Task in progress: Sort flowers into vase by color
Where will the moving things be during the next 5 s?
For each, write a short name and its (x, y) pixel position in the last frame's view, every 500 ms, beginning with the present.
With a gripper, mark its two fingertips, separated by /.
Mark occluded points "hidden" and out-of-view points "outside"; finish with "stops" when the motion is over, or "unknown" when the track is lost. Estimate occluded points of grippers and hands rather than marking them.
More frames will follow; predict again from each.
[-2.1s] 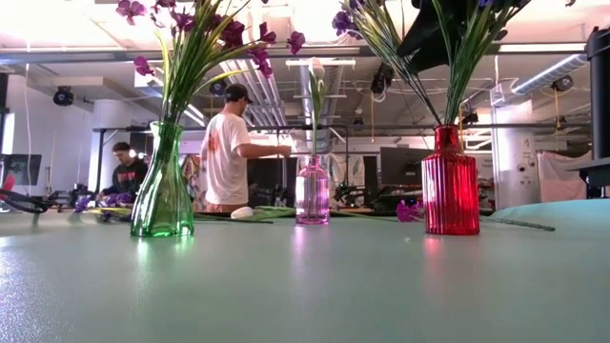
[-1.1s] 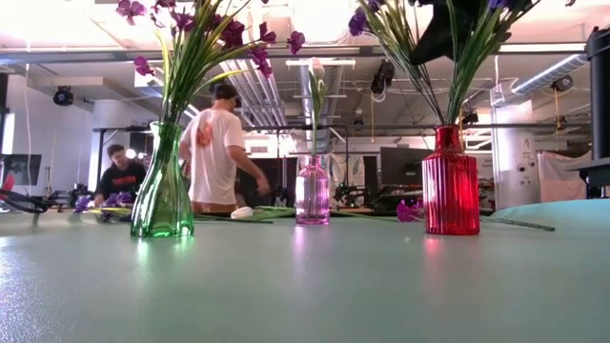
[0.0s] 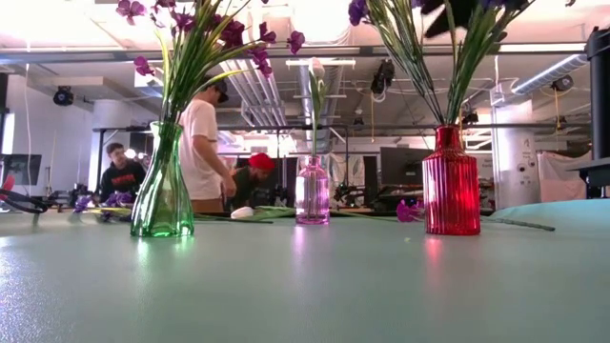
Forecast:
blue-violet flower bunch: (410, 57) (414, 59) (417, 59) (424, 64) stops
robot's right gripper: (422, 18)/(425, 38) outside outside outside/(355, 16) outside (387, 15)/(400, 23) (424, 94)/(440, 97) (442, 157)/(465, 160) (453, 198)/(478, 202) (458, 214)/(481, 218) (463, 225)/(478, 226)

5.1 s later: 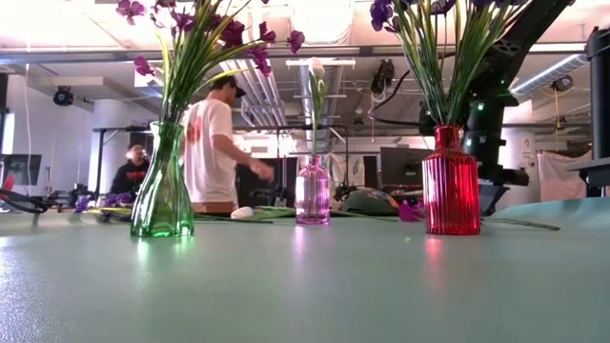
magenta flower bunch: (464, 215) (459, 202) hidden hidden hidden hidden hidden hidden hidden hidden hidden
robot's right gripper: (465, 225)/(477, 226) (465, 210)/(465, 210) (429, 84)/(429, 84) outside outside outside outside outside outside outside outside

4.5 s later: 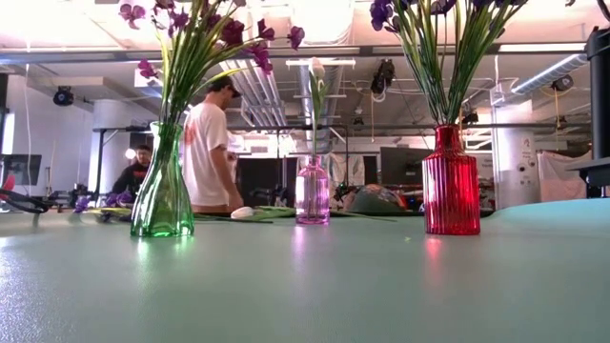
magenta flower bunch: hidden hidden (145, 24) (150, 27) (155, 33) (157, 40) (158, 48) (159, 59) (160, 68) (160, 76) (159, 80)
robot's left gripper: outside outside outside outside outside outside (174, 15)/(174, 15) (174, 39)/(174, 39) (179, 57)/(179, 57) (179, 64)/(179, 55) (175, 64)/(172, 46)

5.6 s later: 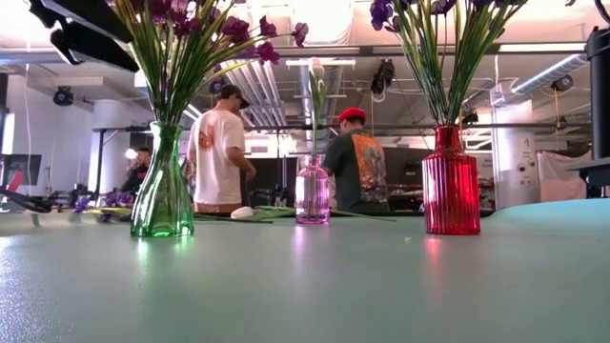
white tulip: (294, 214) (294, 214) (294, 214) (294, 214) (294, 214) (294, 214) (294, 214) (295, 214) (298, 214) (300, 213) (313, 212)
robot's left gripper: (144, 62)/(139, 36) (116, 54)/(112, 28) (103, 45)/(96, 17) (101, 40)/(95, 11) (102, 41)/(97, 14) (105, 42)/(100, 14) stops
robot's right gripper: outside outside (341, 34)/(348, 39) (359, 70)/(365, 76) (373, 111)/(378, 114) (367, 135)/(373, 136) (371, 172)/(377, 173) (367, 205)/(373, 207) (362, 217)/(367, 218) (367, 220)/(367, 220) (369, 209)/(369, 209)

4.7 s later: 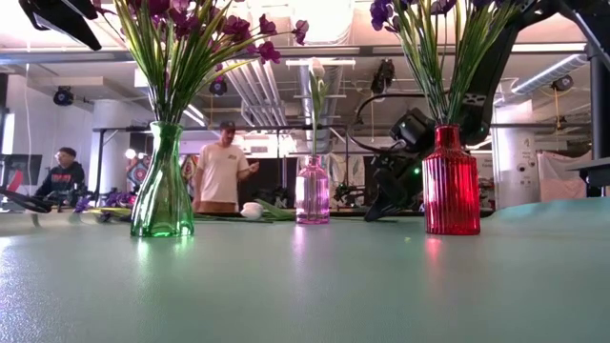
white tulip: (300, 213) (322, 211) (347, 213) (347, 215) (347, 216) (347, 216) (355, 183) (369, 126) (383, 70) (406, 39) (434, 24)
robot's left gripper: (106, 41)/(104, 14) (106, 41)/(104, 14) (107, 41)/(104, 14) (107, 41)/(105, 14) (107, 41)/(105, 14) (108, 41)/(104, 14) (111, 41)/(110, 15) (122, 22)/outside outside outside outside
robot's right gripper: (367, 220)/(367, 220) (382, 205)/(382, 205) (424, 199)/(424, 199) (430, 185)/(434, 188) (374, 171)/(379, 177) (374, 217)/(380, 218) (382, 223)/(383, 223) (379, 174)/(379, 174) (390, 91)/(390, 91) (402, 31)/(402, 31) (407, 5)/(407, 6)

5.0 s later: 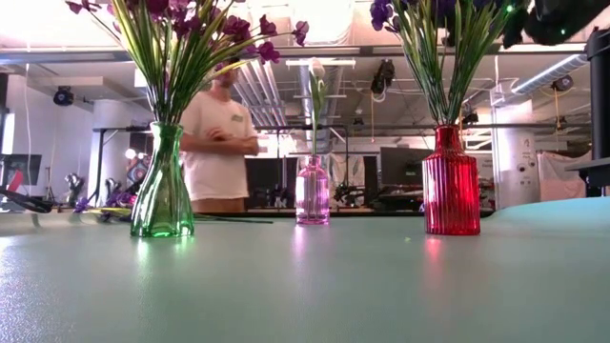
white tulip: (434, 24) (429, 23) (423, 22) (414, 23) (386, 31) (382, 31) hidden hidden hidden hidden hidden
robot's right gripper: (407, 5)/(407, 6) (411, 15)/(411, 16) (415, 6)/(415, 7) (396, 19)/(396, 19) (377, 41)/(377, 41) (380, 32)/(381, 32) outside outside outside outside outside

